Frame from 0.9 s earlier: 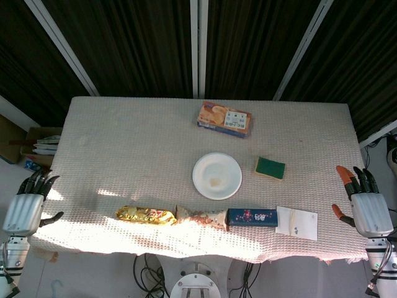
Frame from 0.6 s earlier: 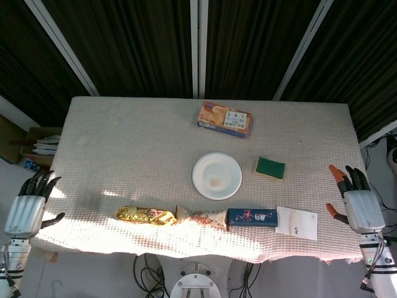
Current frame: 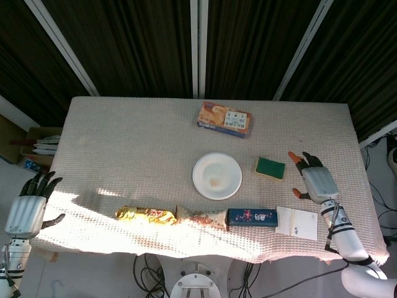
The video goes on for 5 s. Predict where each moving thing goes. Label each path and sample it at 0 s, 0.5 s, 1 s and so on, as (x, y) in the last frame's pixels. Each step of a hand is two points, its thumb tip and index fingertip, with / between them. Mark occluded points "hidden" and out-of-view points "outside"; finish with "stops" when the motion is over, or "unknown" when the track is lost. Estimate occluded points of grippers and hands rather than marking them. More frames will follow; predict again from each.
green and yellow sponge: (270, 168) (270, 168) (270, 168) (270, 168) (261, 169) (235, 174) (223, 181) (220, 173) (221, 180) stops
right robot hand: (293, 189)/(289, 152) (273, 180)/(270, 148) (271, 179)/(268, 156) (274, 176)/(270, 158) (268, 174)/(260, 159) (240, 178)/(230, 166) (226, 185)/(216, 175) (224, 178)/(214, 168) (225, 185)/(215, 174) stops

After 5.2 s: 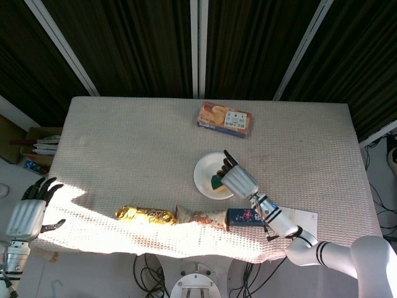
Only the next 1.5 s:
green and yellow sponge: (223, 180) (228, 166) (264, 169) (265, 171)
right robot hand: (226, 184)/(217, 173) (233, 172)/(225, 160) (270, 177)/(261, 158) (289, 182)/(284, 153)

